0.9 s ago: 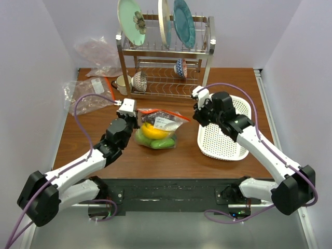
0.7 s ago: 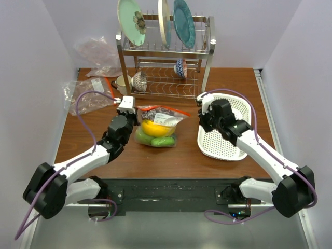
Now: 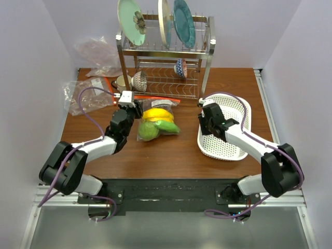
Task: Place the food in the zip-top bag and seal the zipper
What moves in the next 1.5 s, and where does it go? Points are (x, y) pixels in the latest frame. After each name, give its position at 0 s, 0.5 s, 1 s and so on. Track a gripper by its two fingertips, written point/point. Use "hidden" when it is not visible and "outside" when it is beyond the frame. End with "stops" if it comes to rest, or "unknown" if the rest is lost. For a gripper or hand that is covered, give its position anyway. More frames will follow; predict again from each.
robot's left gripper: (135, 101)/(142, 101) (124, 99)/(139, 100) (112, 109)/(130, 109) (111, 124)/(128, 123)
robot's right gripper: (203, 129)/(206, 128) (198, 121)/(216, 118) (201, 118)/(219, 116) (205, 124)/(223, 123)

